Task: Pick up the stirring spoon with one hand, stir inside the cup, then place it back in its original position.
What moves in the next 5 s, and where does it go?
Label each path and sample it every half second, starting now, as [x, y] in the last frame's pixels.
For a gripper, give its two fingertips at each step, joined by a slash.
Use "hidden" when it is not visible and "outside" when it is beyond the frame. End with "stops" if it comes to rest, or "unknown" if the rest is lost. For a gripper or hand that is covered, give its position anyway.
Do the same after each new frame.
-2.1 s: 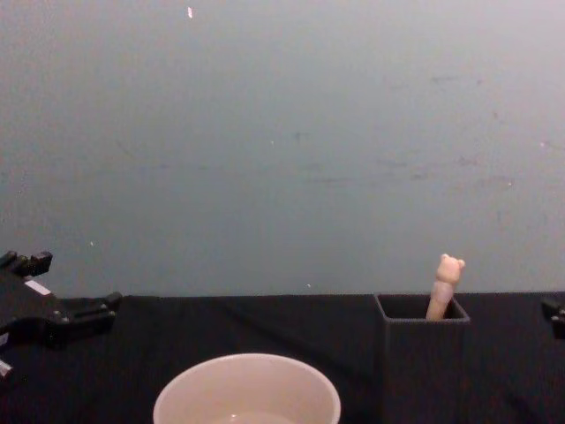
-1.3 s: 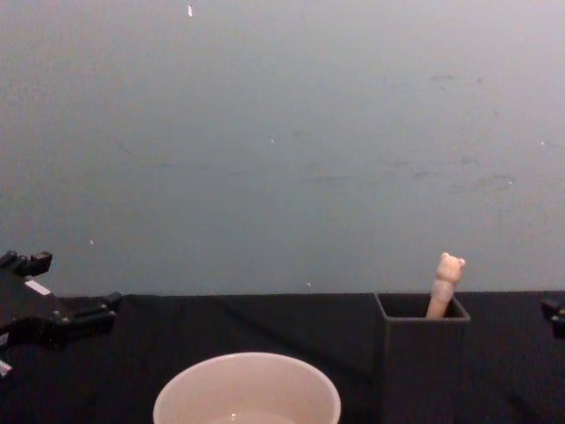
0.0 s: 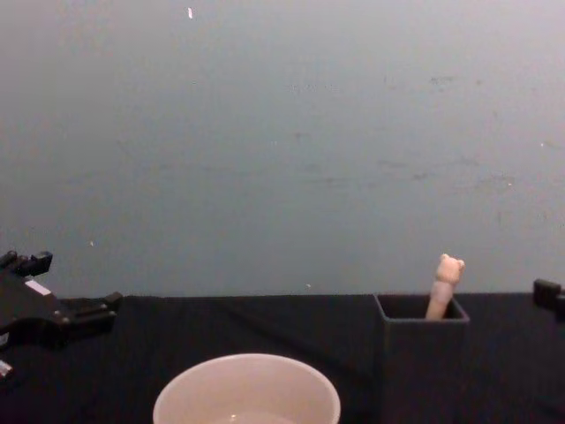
spoon with bear-shaped handle: [427, 341] [427, 341] [427, 341] [427, 341] [427, 341] [427, 341] [429, 340] [429, 339] [430, 332] [429, 272] [427, 200]
robot's right gripper: [541, 292]/outside [478, 297]/[530, 268] [431, 294]/[482, 269] [413, 292]/[464, 272] [414, 292]/[466, 271] [421, 288]/[458, 273] [436, 283]/[449, 278] [437, 283]/[449, 278] [438, 279]/[449, 274] [460, 216]/[471, 214] [473, 123]/[484, 124]

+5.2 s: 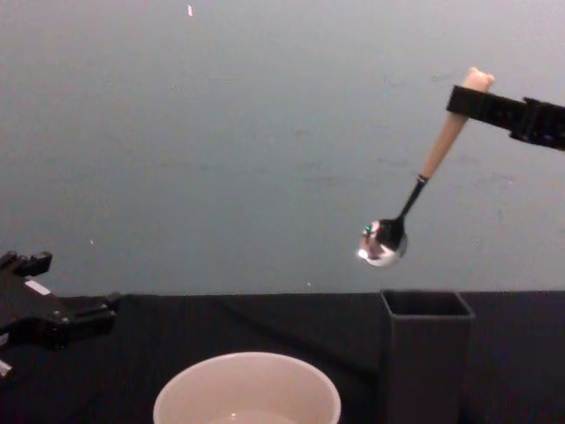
spoon with bear-shaped handle: [426, 170] [342, 224] [304, 314] [273, 364] [236, 367] [266, 338] [301, 352] [275, 380] [238, 368] [265, 340] [265, 347]
robot's right gripper: [456, 100]/[467, 101] [367, 145]/[378, 144] [315, 235]/[326, 229] [278, 290]/[290, 281] [238, 298]/[250, 289] [265, 271]/[277, 264] [321, 279]/[331, 271] [295, 314]/[304, 305] [239, 301]/[251, 293] [263, 269]/[275, 263] [314, 276]/[325, 270]

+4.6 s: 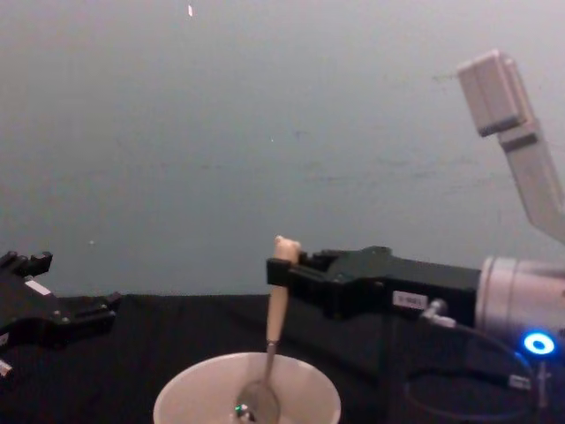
spoon with bear-shaped handle: [273, 334] [264, 351] [254, 367] [250, 365] [252, 351] [251, 362] [250, 372] [257, 377] [279, 374] [300, 370] [291, 375]
robot's right gripper: [274, 270]/[286, 263] [317, 282]/[327, 275] [285, 308]/[295, 300] [242, 293]/[254, 286] [274, 277]/[285, 271] [311, 284]/[321, 278] [287, 311]/[298, 303] [244, 301]/[255, 294] [274, 269]/[285, 263] [313, 281]/[324, 274] [294, 305]/[304, 297]

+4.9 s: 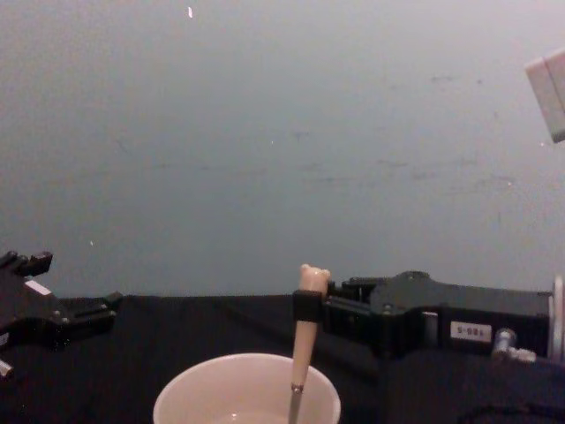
spoon with bear-shaped handle: [298, 377] [262, 368] [270, 341] [307, 289] [343, 238] [385, 238] [426, 239] [445, 265] [434, 314] [432, 334] [434, 337]
robot's right gripper: [301, 303]/[311, 294] [264, 296]/[275, 288] [273, 271]/[284, 265] [295, 235]/[307, 231] [368, 155]/[378, 156] [457, 109]/[466, 110] [485, 134]/[494, 135] [457, 199]/[467, 197] [440, 260]/[450, 258] [436, 278]/[447, 275] [437, 278]/[447, 275]

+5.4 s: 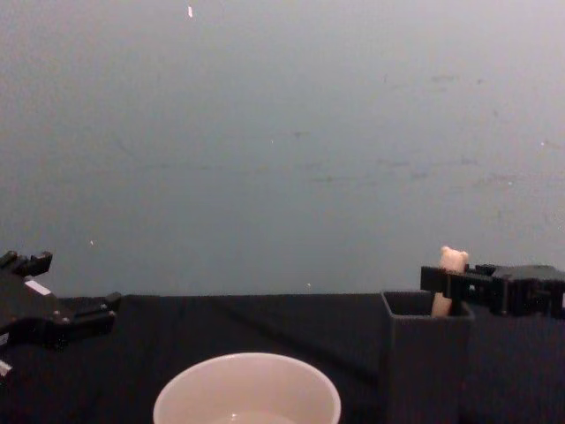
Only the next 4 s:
robot's right gripper: [429, 278]/[449, 273] [418, 281]/[459, 270] [418, 278]/[464, 265] [466, 188]/[531, 176] [480, 303]/[548, 283] [474, 362]/[540, 339] stops

